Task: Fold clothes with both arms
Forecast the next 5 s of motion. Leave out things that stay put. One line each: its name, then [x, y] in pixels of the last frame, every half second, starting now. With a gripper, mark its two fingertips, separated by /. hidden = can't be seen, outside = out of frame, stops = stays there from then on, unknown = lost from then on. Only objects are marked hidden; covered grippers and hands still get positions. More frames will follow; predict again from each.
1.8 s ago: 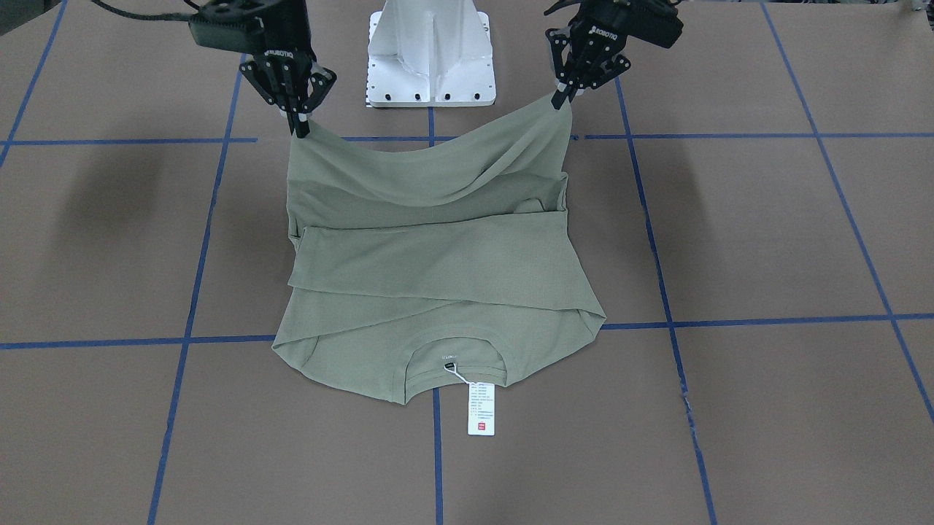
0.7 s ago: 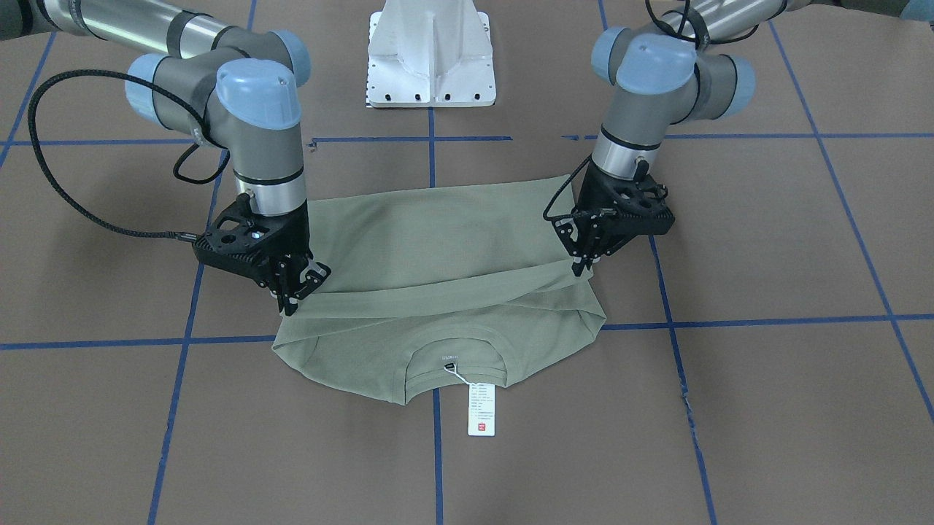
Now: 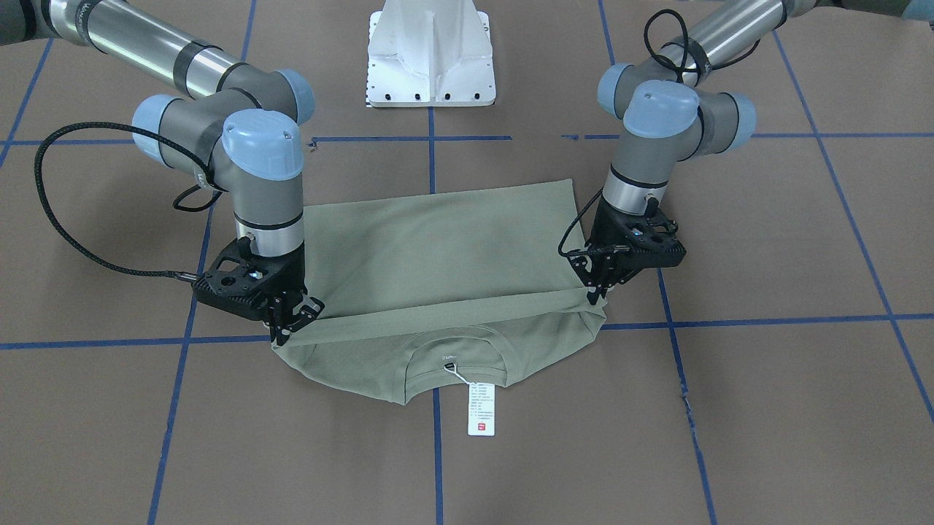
robot's left gripper: [595, 301]/[592, 302] [602, 320]/[599, 321] [613, 319]/[581, 320] [624, 274]/[572, 264] [625, 224]/[586, 216] [587, 205]/[559, 202] [576, 197]/[548, 194] [575, 198]/[550, 196] [571, 196]/[548, 194] [568, 197]/[551, 195] [564, 199]/[563, 198]
robot's right gripper: [281, 342]/[279, 341] [273, 349]/[271, 348] [289, 353]/[261, 344] [296, 331]/[236, 323] [296, 322]/[235, 315] stops

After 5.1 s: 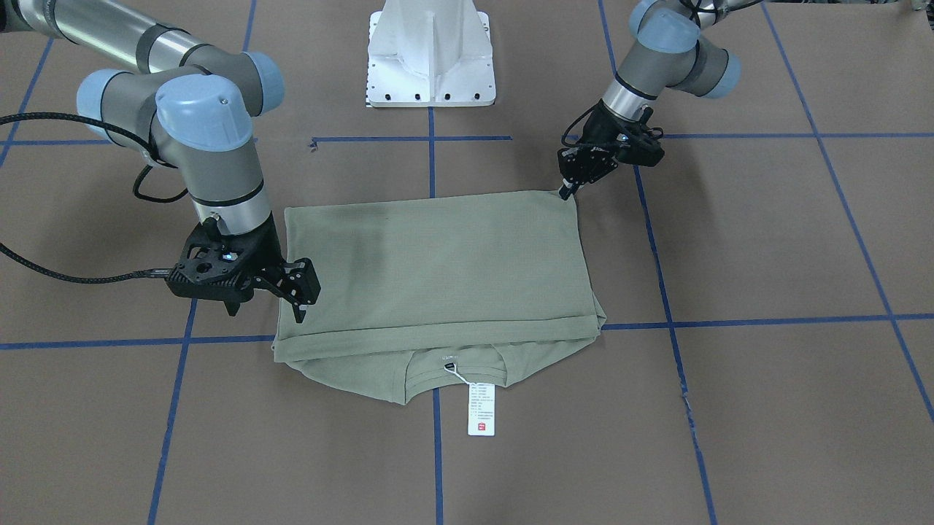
green T-shirt with white tag: [438, 287] [464, 308] [490, 329] [514, 355] [527, 373] stops
robot's left gripper: [565, 199]/[564, 199] [597, 226]/[596, 226] [662, 312]/[661, 312] [687, 431]/[686, 431] [713, 445]/[701, 444] [717, 386]/[667, 376] [712, 377]/[656, 365] [703, 373]/[649, 362] stops
robot's right gripper: [299, 319]/[238, 312] [299, 319]/[239, 312] [303, 319]/[243, 313] [306, 317]/[246, 313] [338, 308]/[283, 300] [399, 329]/[361, 311] [416, 317]/[381, 299] [409, 313]/[377, 298] [402, 312]/[379, 301] stops

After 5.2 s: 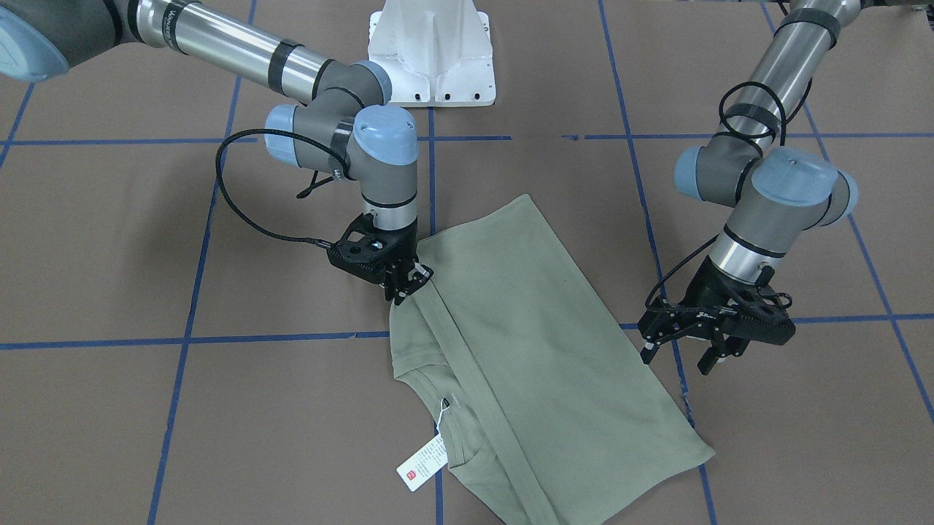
green T-shirt with white tag: [527, 373] [504, 349] [481, 324] [458, 299] stops
robot's left gripper: [699, 371]/[645, 360] [697, 370]/[644, 360] [696, 369]/[643, 359] [695, 369]/[642, 359] [692, 368]/[639, 358] [691, 368]/[638, 357] [689, 367]/[637, 357] [687, 366]/[635, 356] stops
robot's right gripper: [399, 303]/[390, 299] [387, 284]/[386, 283] [373, 193]/[372, 192] [381, 174]/[361, 169] [384, 183]/[334, 182] [409, 179]/[363, 187] [411, 171]/[372, 179] [400, 175]/[390, 177] [395, 175]/[395, 175] [364, 173]/[364, 173] [351, 168]/[351, 168]

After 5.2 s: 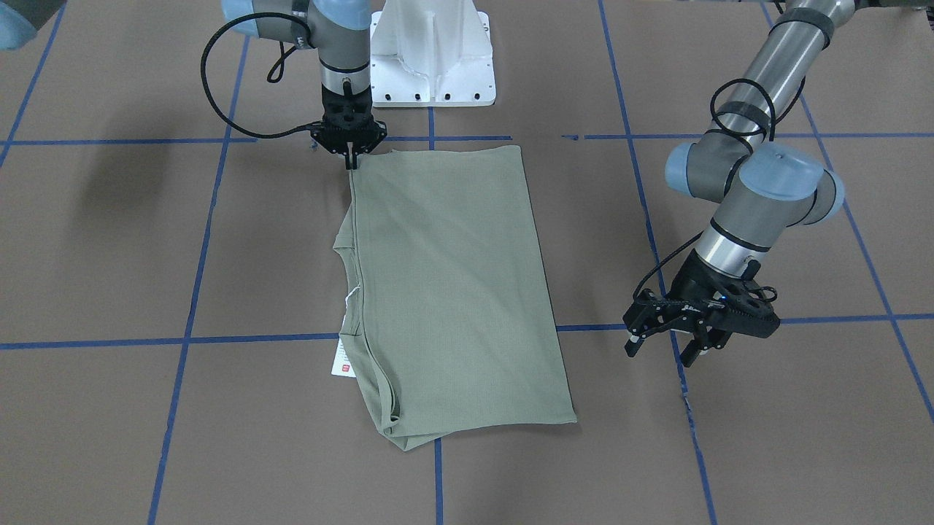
robot's left gripper: [681, 363]/[630, 353] [670, 356]/[620, 345] [610, 288]/[566, 275] [573, 192]/[539, 182] [539, 159]/[514, 155] [529, 153]/[505, 150] [520, 152]/[497, 150] [519, 152]/[496, 149] stops
robot's right gripper: [354, 168]/[350, 168] [382, 181]/[341, 184] [391, 178]/[347, 181] [362, 185]/[326, 184] stops

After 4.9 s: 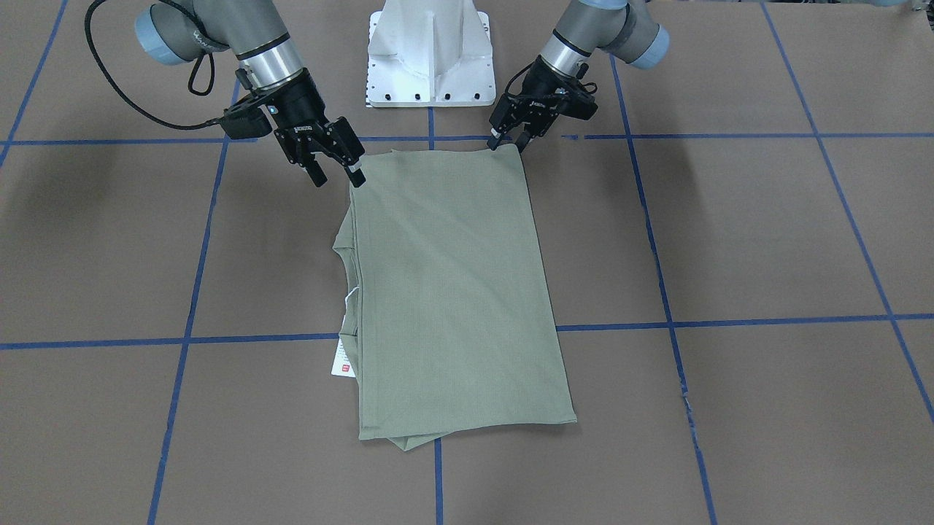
green T-shirt with white tag: [451, 296] [451, 296] [451, 296] [451, 296] [451, 296] [451, 296] [450, 291] [450, 287] [449, 278] [441, 236] [441, 239]
robot's left gripper: [515, 152]/[490, 149] [499, 153]/[490, 152] [495, 152]/[494, 152] [494, 153]/[493, 152] [494, 152]/[493, 152] [494, 152]/[493, 152] [494, 152]/[493, 152] [493, 151]/[492, 151] [488, 120]/[487, 120] [488, 44]/[486, 44] [495, 89]/[494, 88]
robot's right gripper: [360, 187]/[324, 186] [362, 187]/[326, 186] [371, 187]/[336, 178] [390, 166]/[356, 153] [387, 175]/[353, 161] [388, 180]/[356, 167] [388, 182]/[367, 173] [380, 180]/[377, 179] [381, 150]/[378, 149] [367, 76]/[365, 75] [374, 120]/[371, 119]

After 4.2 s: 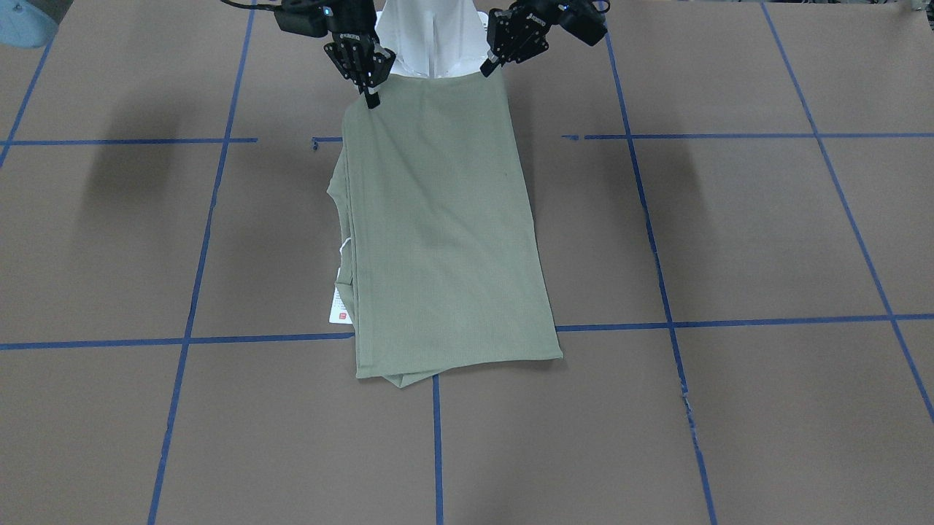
green T-shirt with white tag: [441, 235] [441, 238] [441, 241] [441, 246] [441, 252] stops
robot's left gripper: [485, 79]/[484, 79] [492, 48]/[491, 47] [496, 136]/[495, 136] [508, 200]/[507, 200] [521, 244]/[520, 244] [524, 256]/[522, 256] [533, 259]/[517, 259] [568, 258]/[519, 249] stops
robot's right gripper: [374, 108]/[371, 108] [368, 82]/[365, 81] [376, 157]/[373, 156] [382, 210]/[378, 208] [383, 263]/[380, 262] [388, 284]/[385, 283] [402, 296]/[377, 286] [427, 267]/[399, 260] [425, 283]/[397, 276] [370, 351]/[341, 340] [386, 359]/[357, 348]

